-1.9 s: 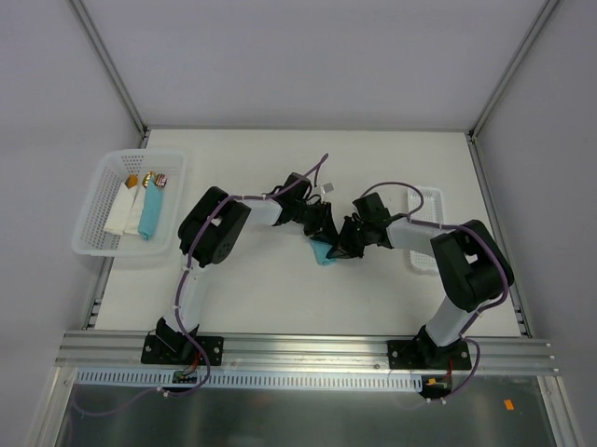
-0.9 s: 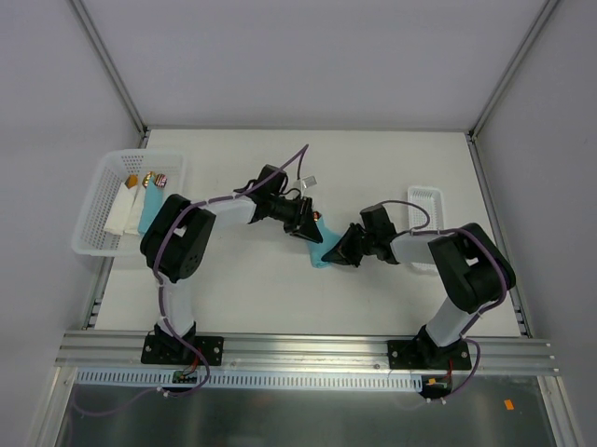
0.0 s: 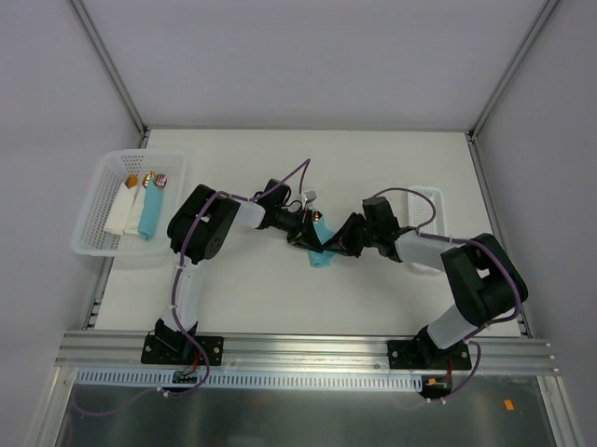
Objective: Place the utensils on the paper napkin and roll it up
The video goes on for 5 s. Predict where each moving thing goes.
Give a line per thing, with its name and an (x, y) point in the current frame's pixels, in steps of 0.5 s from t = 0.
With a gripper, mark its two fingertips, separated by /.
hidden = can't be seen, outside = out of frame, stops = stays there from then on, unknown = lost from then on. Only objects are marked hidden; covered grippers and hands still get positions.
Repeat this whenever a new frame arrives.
robot's left gripper: (321, 251)/(323, 250) (321, 251)/(323, 250) (320, 247)/(322, 246) (292, 230)/(301, 226) (298, 233)/(308, 230) (307, 235)/(316, 231) (282, 239)/(295, 239) (282, 246)/(296, 245) (299, 226)/(311, 225) (296, 221)/(304, 223) (314, 253)/(317, 253)

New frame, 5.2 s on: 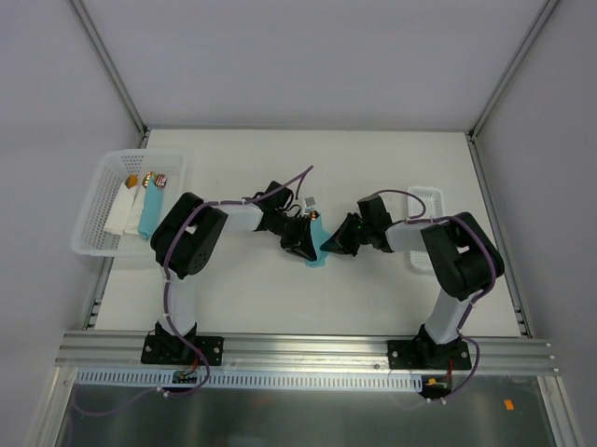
robot's left gripper: (313, 258)/(316, 258) (317, 252)/(319, 252) (319, 256)/(321, 255) (318, 259)/(320, 259) (318, 260)/(319, 259) (318, 260)/(319, 259) (318, 260)/(319, 259) (317, 259)/(321, 257) (294, 236)/(302, 233) (291, 247)/(300, 243) (296, 246)/(304, 241)
robot's right gripper: (323, 249)/(323, 249) (323, 250)/(323, 250) (323, 250)/(323, 250) (328, 249)/(336, 255) (328, 234)/(344, 241) (319, 232)/(332, 237) (325, 237)/(327, 238) (326, 238)/(326, 238) (325, 240)/(325, 240) (324, 239)/(324, 239) (321, 232)/(321, 232)

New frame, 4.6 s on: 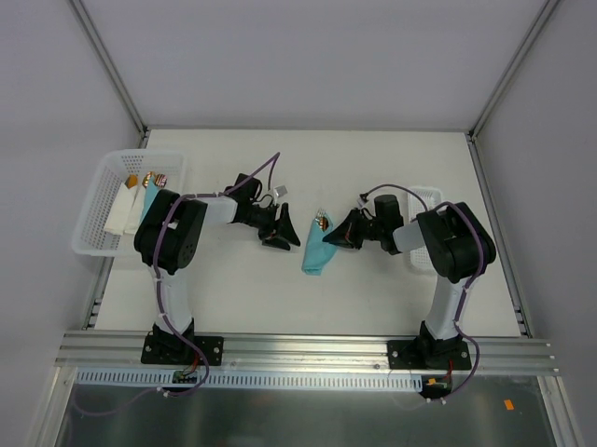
teal paper napkin: (319, 245) (317, 239) (315, 233) (313, 231) (313, 229) (312, 228) (307, 219) (302, 209) (299, 205) stops
metal fork: (316, 240) (315, 234) (313, 229) (311, 227) (311, 226) (311, 223) (305, 214) (299, 204) (295, 199) (293, 201) (291, 197)
gold spoon: (318, 246) (315, 239) (312, 232) (311, 230) (311, 228) (311, 227) (305, 219) (298, 209) (295, 205) stops
robot's left gripper: (291, 247)/(300, 243) (297, 246)/(304, 241) (303, 246)/(308, 238) (311, 244)/(313, 235) (310, 248)/(313, 239) (315, 247)/(315, 244) (306, 235)/(306, 235) (301, 235)/(301, 235) (298, 234)/(298, 234) (299, 232)/(299, 232) (297, 227)/(297, 228)
robot's right gripper: (324, 239)/(324, 239) (321, 232)/(321, 232) (318, 222)/(318, 222) (316, 223)/(316, 223) (316, 220)/(316, 220) (315, 218)/(315, 218) (326, 203)/(329, 210) (320, 210)/(328, 210) (311, 221)/(318, 219) (311, 217)/(311, 217) (315, 213)/(315, 213)

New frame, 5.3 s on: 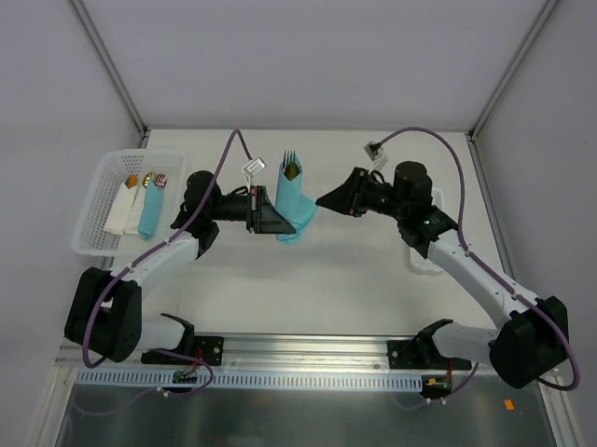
teal paper napkin: (294, 203) (287, 197) (283, 199) (280, 202) (280, 204) (281, 205) (281, 205) (282, 205) (283, 200) (279, 189) (274, 190)
metal fork: (289, 196) (283, 191) (281, 193) (279, 196) (280, 198) (280, 198) (280, 198) (281, 198) (281, 194) (277, 181) (272, 184)
gold spoon: (291, 202) (285, 197) (283, 199) (281, 202) (282, 204) (283, 205) (283, 205) (283, 205) (284, 200) (281, 188) (276, 190)
robot's left gripper: (295, 228)/(295, 228) (288, 221)/(289, 222) (284, 224)/(285, 225) (285, 228)/(286, 229) (287, 231)/(288, 232) (288, 232)/(288, 233) (288, 233)/(288, 233) (289, 233)/(289, 233) (281, 225)/(283, 232) (270, 210)/(272, 219) (281, 212)/(281, 215)
robot's right gripper: (317, 201)/(320, 201) (320, 188)/(333, 187) (281, 210)/(300, 208) (275, 209)/(294, 206) (277, 211)/(290, 210) (278, 208)/(285, 208) (275, 205)/(282, 205) (274, 206)/(280, 206) (279, 203)/(279, 203) (275, 189)/(275, 189) (267, 192)/(267, 192)

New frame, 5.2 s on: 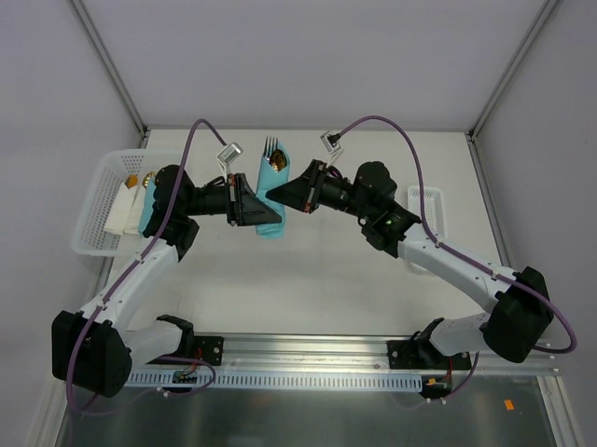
teal paper napkin: (272, 191) (273, 193) (275, 192) (276, 193) (276, 193) (273, 196) (251, 193) (197, 173) (142, 176) (148, 196) (154, 205)
metal fork: (271, 185) (269, 188) (271, 188) (272, 189) (273, 190) (271, 190) (250, 185) (195, 166) (142, 170) (148, 188) (153, 198)
gold spoon: (274, 192) (275, 195) (276, 194) (278, 196) (278, 196) (275, 197) (254, 191) (199, 171) (144, 173) (151, 193) (156, 204)
robot's left gripper: (281, 216)/(281, 216) (279, 216)/(280, 221) (278, 212)/(279, 215) (277, 208)/(278, 212) (277, 206)/(278, 207) (277, 205)/(277, 205) (260, 205)/(261, 205) (196, 171)/(197, 171) (143, 182)/(144, 181) (149, 201)/(151, 200) (155, 206)/(157, 205)
robot's right gripper: (268, 193)/(268, 193) (269, 195)/(269, 195) (271, 195)/(271, 195) (271, 198)/(271, 198) (272, 197)/(272, 197) (270, 194)/(274, 194) (278, 190)/(290, 190) (291, 198)/(307, 200) (293, 204)/(309, 207) (294, 208)/(311, 215) (294, 210)/(311, 216)

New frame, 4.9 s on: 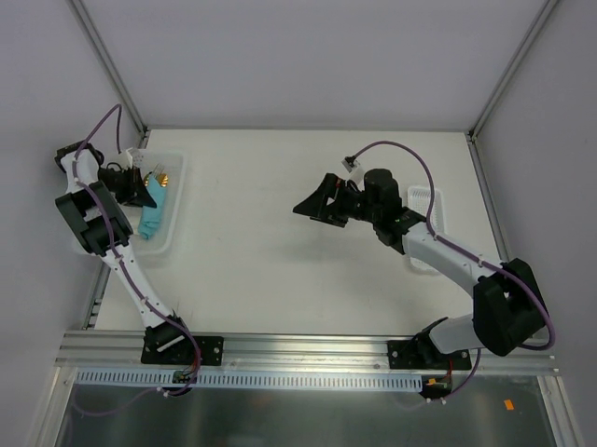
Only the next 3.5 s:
robot's left gripper: (155, 205)/(156, 205) (159, 208)/(160, 207) (165, 210)/(166, 209) (163, 212)/(169, 209) (156, 204)/(165, 201) (146, 189)/(156, 187) (219, 172)/(229, 178) (241, 210)/(264, 221)
robot's right gripper: (295, 209)/(311, 216) (294, 211)/(310, 218) (293, 212)/(310, 219) (294, 213)/(310, 220) (294, 213)/(310, 220) (296, 215)/(313, 222) (334, 214)/(358, 216) (357, 222)/(386, 221)

